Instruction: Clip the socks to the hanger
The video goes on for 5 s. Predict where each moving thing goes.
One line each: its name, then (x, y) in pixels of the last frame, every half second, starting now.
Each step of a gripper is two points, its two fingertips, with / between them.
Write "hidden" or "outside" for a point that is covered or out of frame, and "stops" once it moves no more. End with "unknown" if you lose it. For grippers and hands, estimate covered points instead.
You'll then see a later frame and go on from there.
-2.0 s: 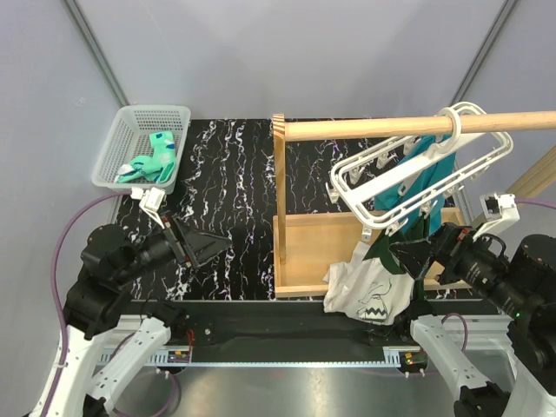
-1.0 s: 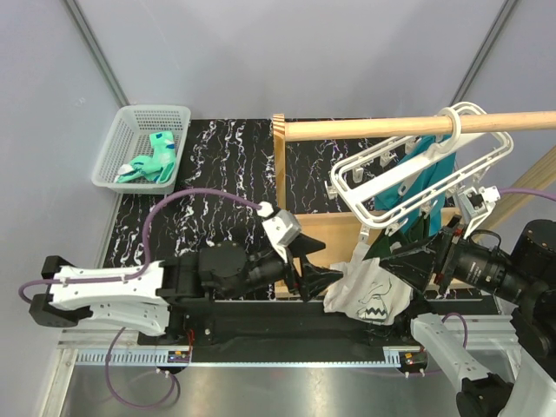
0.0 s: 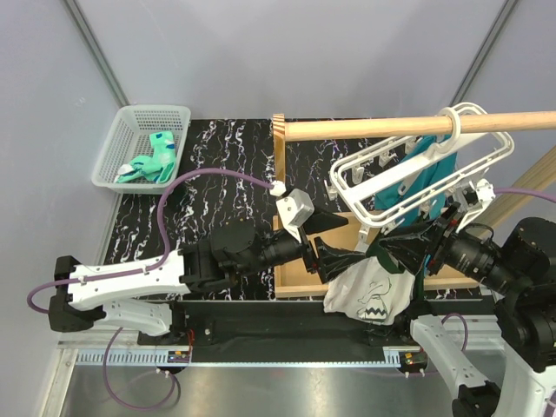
robot's left gripper: (349, 223)/(365, 254) (354, 224)/(370, 256) (357, 224)/(373, 251) (348, 227)/(364, 250) (347, 227)/(364, 249) (351, 224)/(366, 248) (355, 227)/(368, 252) (368, 229)/(374, 241) (372, 233)/(375, 238) (350, 225)/(370, 247) (362, 226)/(373, 240)
robot's right gripper: (381, 237)/(392, 228) (376, 253)/(385, 234) (376, 244)/(392, 223) (435, 250)/(459, 250) (444, 236)/(476, 238) (385, 280)/(395, 250) (372, 250)/(381, 228) (371, 238)/(379, 220) (367, 234)/(376, 216) (376, 230)/(385, 215) (372, 236)/(380, 219)

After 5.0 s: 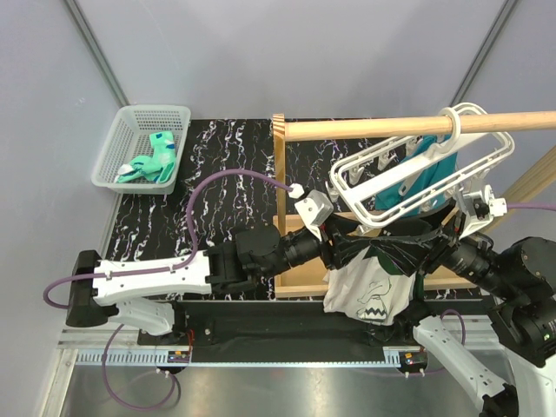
white plastic clip hanger: (420, 166) (421, 165) (431, 160) (431, 158) (421, 166) stops
robot's left gripper: (363, 226)/(373, 239) (371, 229)/(374, 233) (372, 233)/(376, 238) (321, 225)/(342, 247) (335, 218)/(357, 252) (348, 223)/(369, 259) (363, 224)/(379, 254) (369, 230)/(376, 241) (375, 226)/(380, 233) (372, 233)/(385, 252) (371, 233)/(375, 238)
robot's right gripper: (371, 235)/(380, 219) (368, 233)/(378, 215) (360, 223)/(372, 207) (380, 214)/(395, 202) (403, 219)/(422, 211) (403, 247)/(420, 230) (388, 274)/(395, 247) (374, 257)/(381, 233) (370, 235)/(382, 215) (369, 233)/(381, 215) (367, 235)/(377, 216)

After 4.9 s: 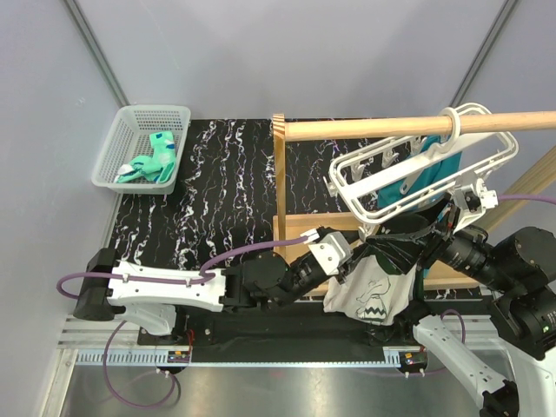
white plastic clip hanger: (422, 164) (422, 163) (424, 160) (428, 160) stops
mint green patterned sock: (148, 162) (148, 162) (148, 162) (148, 162) (148, 162) (148, 162) (148, 162) (148, 162) (151, 160) (153, 165) (165, 176)
robot's left gripper: (371, 232)/(376, 239) (371, 228)/(376, 233) (375, 230)/(380, 234) (347, 231)/(371, 254) (259, 218)/(280, 228) (193, 203)/(210, 199) (153, 172)/(170, 164) (152, 176)/(163, 173) (156, 171)/(165, 170) (158, 169)/(158, 169) (164, 165)/(164, 165)
robot's right gripper: (367, 234)/(377, 216) (363, 230)/(373, 213) (365, 223)/(373, 213) (367, 220)/(371, 214) (365, 219)/(370, 214) (365, 220)/(369, 216) (365, 222)/(369, 217) (366, 226)/(370, 221) stops

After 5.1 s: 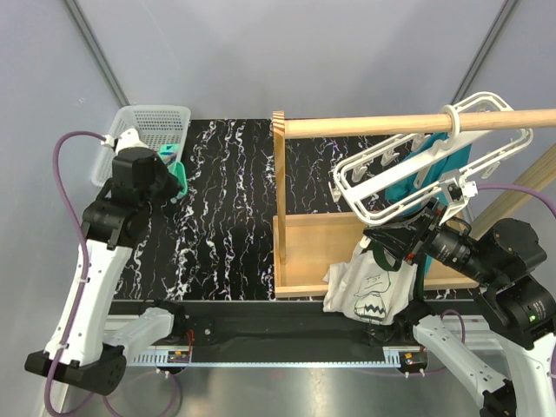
mint green patterned sock: (169, 179) (225, 226) (291, 263) (314, 263) (329, 266) (335, 263) (336, 262) (338, 262) (340, 261) (344, 256) (347, 254)
robot's left gripper: (175, 177)/(175, 177) (223, 200)/(223, 200) (311, 234)/(311, 234) (340, 238)/(340, 238) (348, 239)/(348, 239) (349, 237)/(349, 237) (354, 237)/(354, 237) (357, 236)/(357, 236) (358, 235)/(358, 235) (361, 228)/(361, 228) (362, 230)/(362, 230)

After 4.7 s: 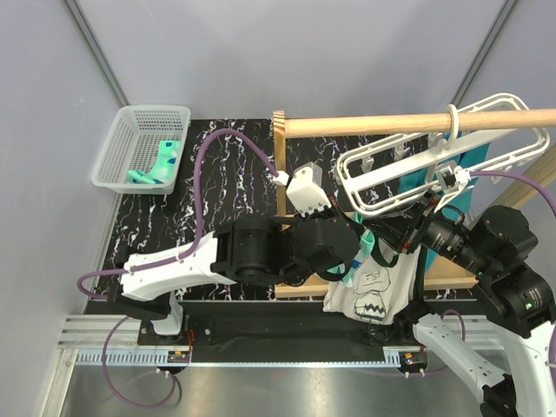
white plastic clip hanger: (441, 155) (435, 155) (433, 157) (430, 160) (430, 156) (427, 159) (421, 164) stops
mint green patterned sock: (349, 253) (345, 255) (341, 255) (343, 257) (340, 253) (347, 257) (358, 265) stops
robot's left gripper: (362, 228)/(362, 228) (352, 232)/(363, 229) (314, 239)/(342, 235) (287, 236)/(309, 242) (287, 242)/(303, 247) (306, 237)/(330, 246) (299, 216)/(330, 238) (319, 202)/(349, 237) (323, 190)/(350, 216) (342, 195)/(352, 210) (348, 200)/(351, 205)
robot's right gripper: (363, 217)/(367, 214) (360, 221)/(373, 212) (362, 244)/(374, 227) (371, 306)/(369, 282) (360, 249)/(361, 249) (413, 231)/(416, 232) (453, 209)/(457, 212) (444, 218)/(449, 220) (431, 235)/(435, 233) (406, 250)/(423, 244) (392, 260)/(419, 270)

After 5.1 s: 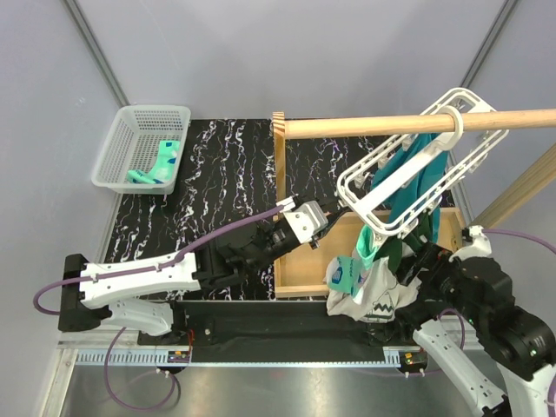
white plastic clip hanger: (422, 162) (422, 159) (419, 162) (418, 161) (419, 159) (417, 162) (414, 165) (418, 157) (418, 151) (415, 147) (414, 143)
mint green patterned sock: (354, 266) (360, 265) (370, 261) (381, 266) (392, 273) (391, 285) (390, 296) (389, 290) (390, 286) (392, 282) (394, 279)
robot's left gripper: (348, 200)/(351, 205) (349, 206)/(352, 211) (353, 209)/(356, 214) (362, 223)/(365, 229) (362, 232)/(365, 238) (366, 234)/(369, 239) (380, 245)/(383, 251) (386, 245)/(390, 251) (385, 242)/(389, 247) (386, 238)/(390, 243) (385, 237)/(389, 242)
robot's right gripper: (391, 260)/(417, 271) (410, 239)/(412, 241) (428, 175)/(428, 175) (437, 183)/(443, 190) (427, 207)/(450, 231) (431, 246)/(444, 241) (394, 270)/(394, 254) (392, 244)/(398, 232) (392, 242)/(402, 232) (388, 238)/(399, 229) (385, 229)/(393, 226)

